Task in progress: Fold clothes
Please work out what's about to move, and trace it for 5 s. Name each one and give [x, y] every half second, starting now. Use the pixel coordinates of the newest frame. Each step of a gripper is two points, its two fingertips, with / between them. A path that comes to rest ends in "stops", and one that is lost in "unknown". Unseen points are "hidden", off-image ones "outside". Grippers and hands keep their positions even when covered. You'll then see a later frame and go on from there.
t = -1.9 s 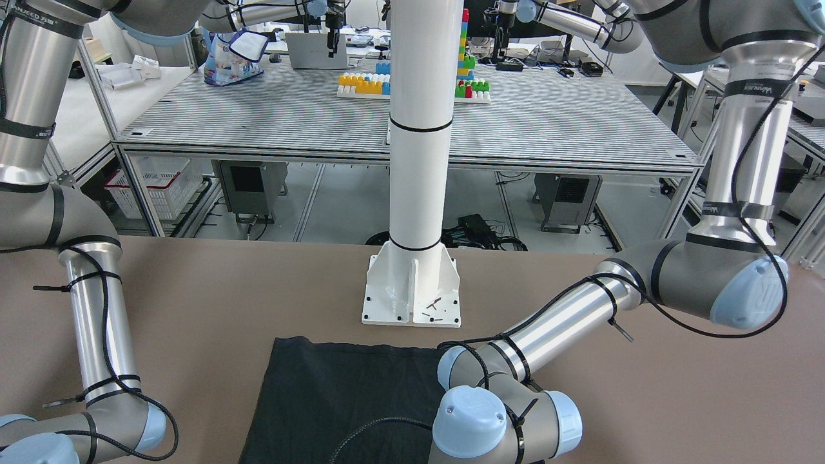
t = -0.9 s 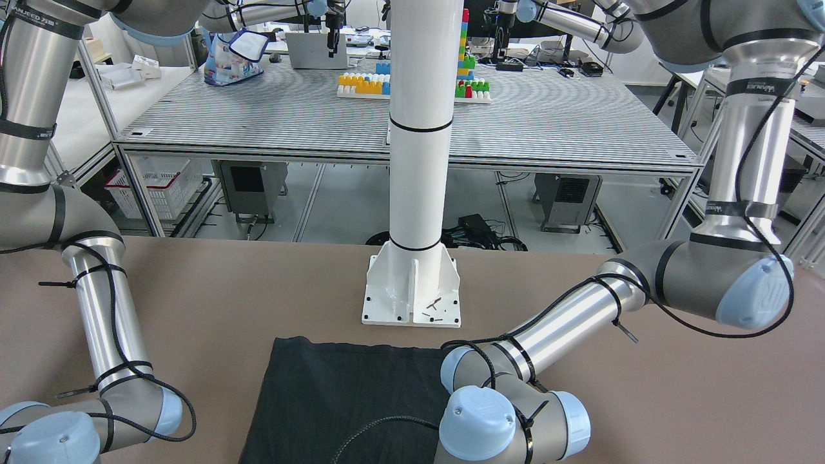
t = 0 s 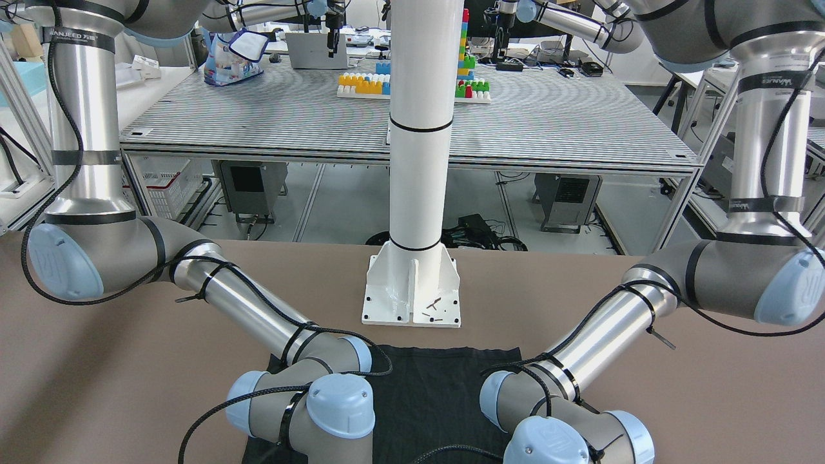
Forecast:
left gripper: outside outside outside [273, 414]/[317, 411] [275, 387]/[316, 386] [277, 347]/[314, 348] [277, 347]/[314, 348] [272, 350]/[309, 348] [264, 355]/[299, 347] [263, 352]/[291, 344] [263, 349]/[284, 342]
right gripper: outside outside outside [469, 445]/[518, 450] [480, 406]/[523, 412] [496, 349]/[530, 356] [498, 349]/[531, 354] [503, 350]/[526, 353] [511, 351]/[516, 352] stops

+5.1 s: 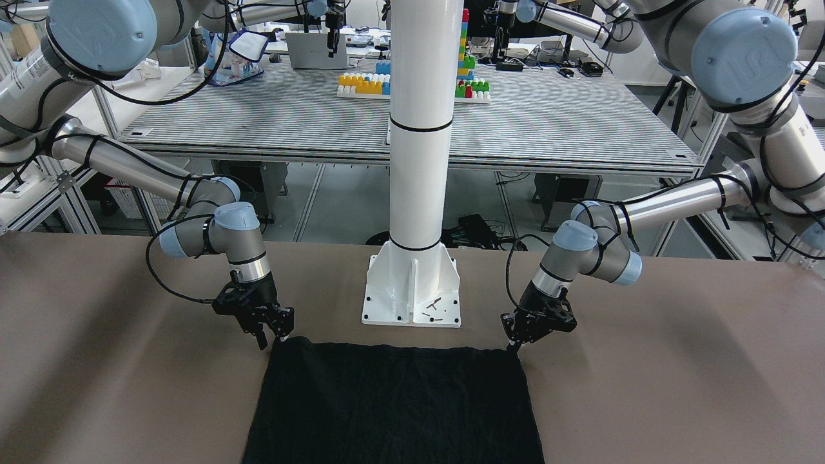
black T-shirt: [393, 407] [393, 407] [393, 407] [393, 407] [393, 407] [394, 407] [396, 405] [398, 404] [406, 389] [418, 366] [419, 383]
left gripper: [263, 348]/[282, 342] [266, 346]/[283, 340] [269, 344]/[284, 339] [273, 344]/[280, 341] [276, 343]/[280, 342] [277, 339]/[281, 338] [276, 333]/[280, 332] [275, 328]/[279, 327] [286, 299]/[290, 298] [304, 257]/[308, 256] [283, 300]/[288, 298]
right gripper: [511, 351]/[514, 352] [511, 351]/[514, 352] [511, 351]/[514, 352] [511, 351]/[514, 352] [510, 351]/[514, 352] [512, 349]/[516, 350] [518, 342]/[522, 344] [524, 336]/[529, 337] [525, 302]/[530, 303] [524, 251]/[528, 253] [536, 310]/[541, 312]

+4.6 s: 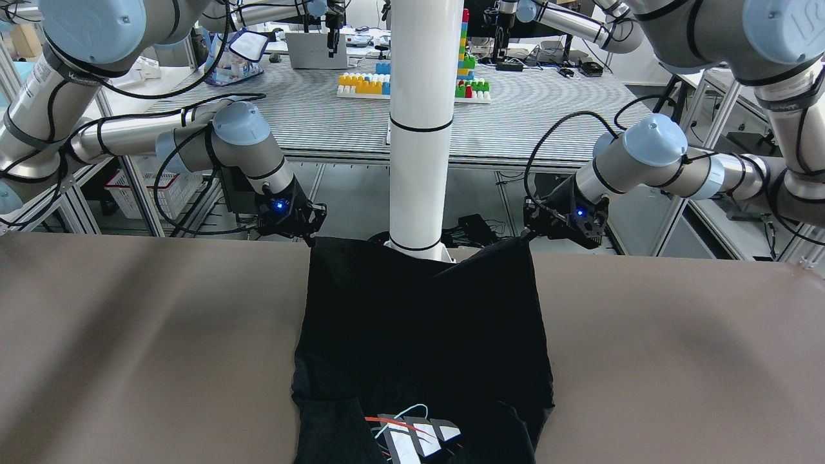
black T-shirt: [421, 360] [418, 391] [414, 414] [412, 420] [409, 426] [407, 430] stops
left gripper: [309, 246]/[313, 245] [274, 319]/[278, 318] [250, 367]/[255, 366] outside outside outside outside outside outside outside outside
right gripper: [523, 237]/[527, 240] [541, 336]/[546, 339] [553, 402]/[558, 405] outside outside outside outside outside [571, 456]/[577, 460] outside outside

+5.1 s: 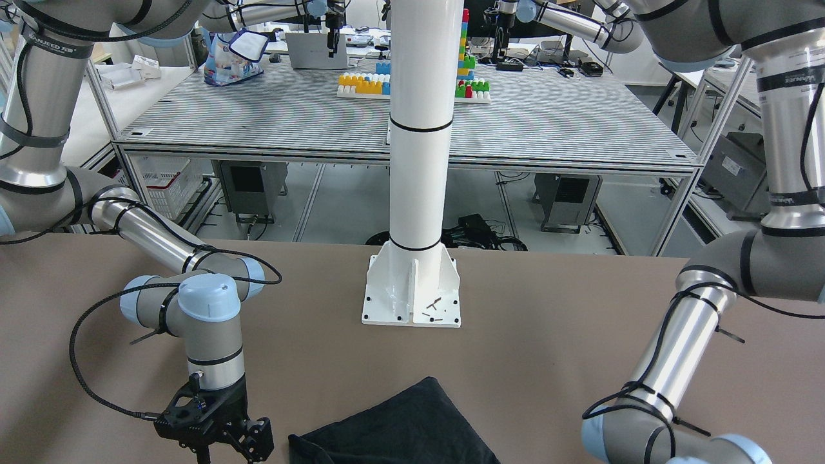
left gripper: outside outside outside outside outside outside outside [331, 400]/[338, 397] [334, 394]/[345, 392] [339, 384]/[357, 383] [344, 375]/[369, 374]

